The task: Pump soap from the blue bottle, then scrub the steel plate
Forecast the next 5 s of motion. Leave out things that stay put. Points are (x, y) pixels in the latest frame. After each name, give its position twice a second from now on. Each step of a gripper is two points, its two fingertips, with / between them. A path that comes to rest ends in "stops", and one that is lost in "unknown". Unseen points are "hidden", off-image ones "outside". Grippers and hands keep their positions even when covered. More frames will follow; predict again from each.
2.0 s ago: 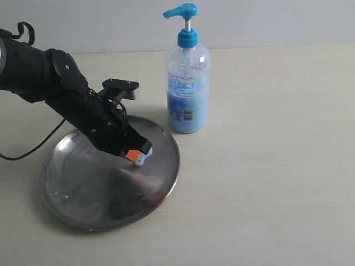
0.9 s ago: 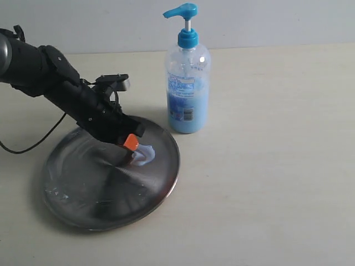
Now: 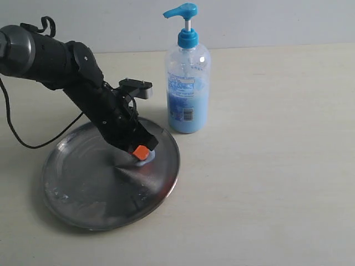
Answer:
robot's left gripper: (148, 157)/(149, 157) (157, 156)/(157, 157) (147, 145)/(147, 145) (137, 146)/(138, 146) (143, 155)/(143, 155) (147, 161)/(148, 161) (155, 151)/(156, 151) (142, 147)/(143, 147) (139, 156)/(140, 156) (146, 163)/(147, 163) (155, 149)/(156, 150)

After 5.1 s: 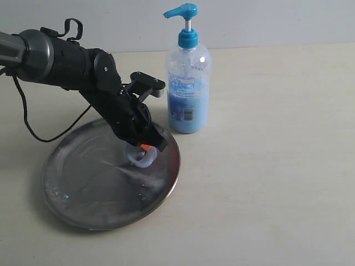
robot's left gripper: (153, 147)/(154, 147) (134, 142)/(134, 143) (132, 153)/(132, 153) (146, 163)/(146, 163) (162, 151)/(163, 152) (141, 147)/(141, 147) (154, 158)/(155, 158) (134, 143)/(134, 143) (152, 154)/(153, 154) (137, 146)/(137, 146) (153, 160)/(153, 161)

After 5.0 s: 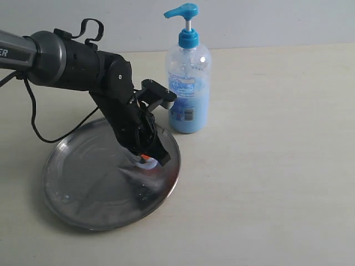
robot's left gripper: (153, 160)/(153, 161) (138, 152)/(139, 152) (136, 153)/(136, 153) (147, 164)/(147, 165) (126, 149)/(126, 149) (146, 158)/(146, 159) (158, 164)/(158, 165) (131, 109)/(131, 109) (86, 90)/(86, 91) (7, 73)/(7, 73) outside

